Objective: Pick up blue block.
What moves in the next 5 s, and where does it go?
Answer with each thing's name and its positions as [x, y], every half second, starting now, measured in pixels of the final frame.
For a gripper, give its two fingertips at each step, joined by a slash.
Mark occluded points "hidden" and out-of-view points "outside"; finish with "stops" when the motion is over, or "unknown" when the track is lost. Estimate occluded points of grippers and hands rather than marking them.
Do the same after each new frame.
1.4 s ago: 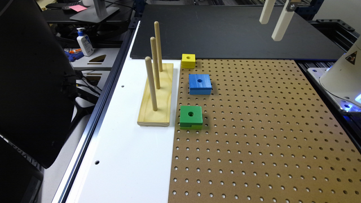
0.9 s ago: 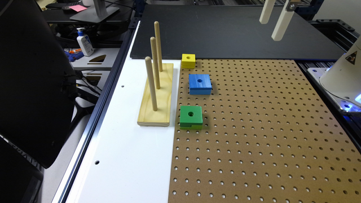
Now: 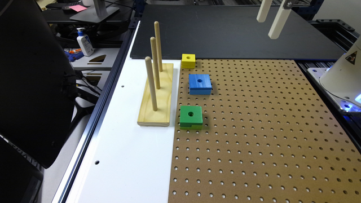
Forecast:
robot gripper: [273, 38]/[261, 21] [260, 38]/[249, 21] [247, 38]/[238, 22] [237, 38]/[230, 22] [232, 38]/[226, 22] [223, 53]/[218, 35] [216, 65]/[212, 47] [211, 69]/[207, 51] [204, 80]/[202, 62] [203, 88]/[200, 70] [201, 90]/[199, 72]

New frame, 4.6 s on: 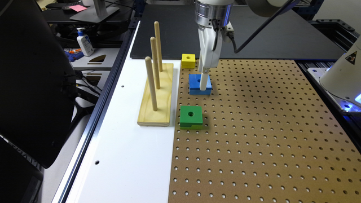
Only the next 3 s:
blue square block: [200, 84] [200, 84] [200, 84] [200, 84] [200, 84] [200, 84] [201, 73]
robot gripper: [202, 90]/[200, 71] [201, 90]/[199, 72] [200, 94]/[198, 76] [199, 97]/[197, 79] [197, 97]/[195, 79] [196, 96]/[195, 80] [197, 85]/[196, 69]

